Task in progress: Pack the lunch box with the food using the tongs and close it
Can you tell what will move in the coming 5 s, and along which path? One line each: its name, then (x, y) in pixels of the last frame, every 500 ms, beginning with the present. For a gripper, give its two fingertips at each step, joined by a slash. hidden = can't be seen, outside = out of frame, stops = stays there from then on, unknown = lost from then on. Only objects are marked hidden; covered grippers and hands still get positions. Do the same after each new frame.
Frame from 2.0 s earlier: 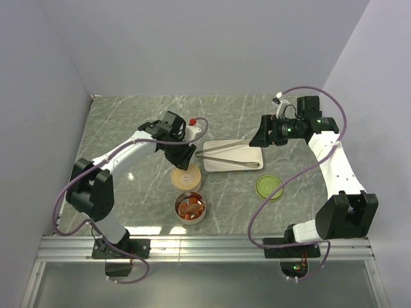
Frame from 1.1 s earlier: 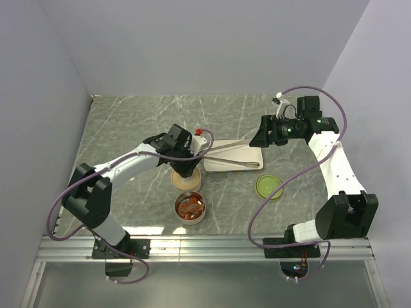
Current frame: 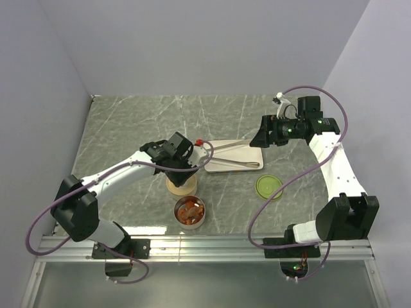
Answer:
round container with orange lid: (182, 184) (182, 184) (182, 184) (182, 184) (182, 184) (181, 184) (180, 184) (175, 179) (165, 165) (160, 156) (159, 151)
robot's left gripper: (177, 176)/(183, 184) (179, 177)/(185, 186) (183, 157)/(177, 182) (196, 173)/(175, 186) (196, 190)/(174, 198) (198, 192)/(176, 199) (197, 193)/(175, 200) (190, 181)/(171, 190) (176, 164)/(159, 175) (185, 155)/(168, 168) (189, 132)/(190, 157)
robot's right gripper: (250, 144)/(263, 142) (250, 144)/(263, 142) (251, 144)/(264, 141) (255, 140)/(269, 138) (256, 141)/(269, 139) (256, 142)/(269, 141) (256, 142)/(269, 141) (257, 143)/(269, 142) (257, 144)/(269, 143) (259, 145)/(272, 144) (272, 166)/(285, 164)

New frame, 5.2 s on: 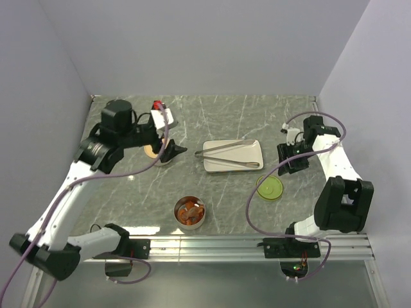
green round lid: (269, 187) (269, 187) (268, 177) (263, 160) (255, 143) (246, 148) (238, 151) (234, 153) (223, 161) (197, 177) (186, 193)
robot's left gripper: (178, 123)/(187, 148) (154, 129)/(173, 141) (153, 132)/(172, 142) (169, 144)/(181, 155) (186, 141)/(190, 150) (211, 152)/(211, 158) (219, 154)/(218, 158) (221, 155)/(220, 156) (215, 165)/(215, 165) (183, 192)/(183, 192) (176, 204)/(176, 204)
robot's right gripper: (279, 174)/(289, 172) (278, 182)/(284, 181) (279, 181)/(282, 180) (275, 157)/(275, 157) (268, 140)/(268, 140) (260, 141)/(260, 141) (252, 143)/(252, 143) (248, 145)/(248, 145) (245, 147)/(252, 140) (247, 140)/(257, 135) (248, 141)/(259, 137)

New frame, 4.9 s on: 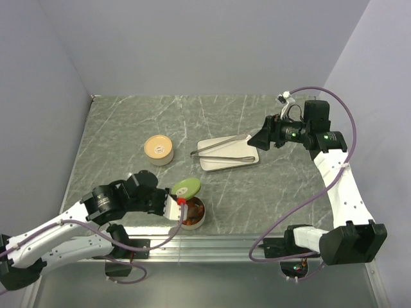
green round lid: (186, 189) (188, 206) stops
robot's left gripper: (174, 199)/(174, 200) (178, 215)/(178, 215) (174, 213)/(174, 213) (177, 211)/(174, 216) (186, 214)/(174, 233) (182, 213)/(182, 215) (180, 215)/(180, 215) (184, 215)/(184, 215) (182, 208)/(182, 213) (179, 201)/(179, 211) (181, 197)/(181, 210)

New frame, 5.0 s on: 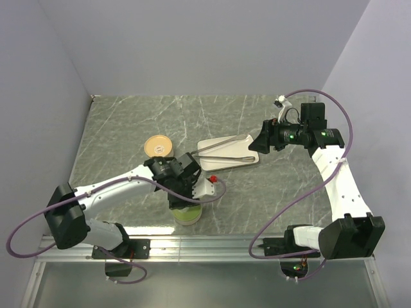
round container with orange lid: (159, 150) (159, 150) (159, 150) (159, 150) (159, 150) (159, 149) (160, 146) (161, 146) (161, 146) (161, 146) (166, 145)
round metal container with food: (187, 209) (186, 210) (183, 205) (160, 190) (141, 175) (132, 162) (126, 157) (126, 157) (127, 157) (131, 156) (139, 146)
green round lid: (186, 208) (185, 207) (182, 203) (159, 188) (139, 172) (130, 159) (124, 154) (125, 154) (125, 154) (129, 152) (138, 143)
robot's left gripper: (182, 195)/(182, 209) (206, 199)/(201, 216) (201, 209)/(191, 224) (178, 195)/(168, 209) (158, 179)/(149, 192) (152, 163)/(144, 176) (149, 157)/(144, 169) (139, 147)/(143, 159) (94, 161)/(103, 168) (106, 153)/(114, 161) (121, 145)/(128, 155)
robot's right gripper: (249, 147)/(261, 142) (280, 125)/(291, 128) (285, 123)/(293, 126) stops

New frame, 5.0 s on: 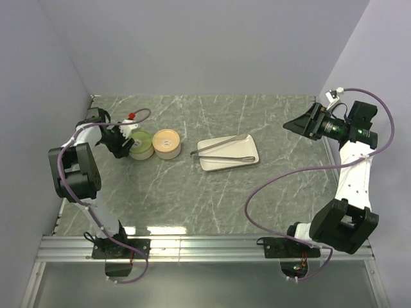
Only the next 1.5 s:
robot's left gripper: (122, 145)/(129, 155) (128, 144)/(134, 155) (117, 140)/(136, 150) (118, 150)/(138, 156)
robot's right gripper: (284, 125)/(292, 129) (284, 127)/(292, 131) (276, 140)/(289, 141) (266, 170)/(283, 166)

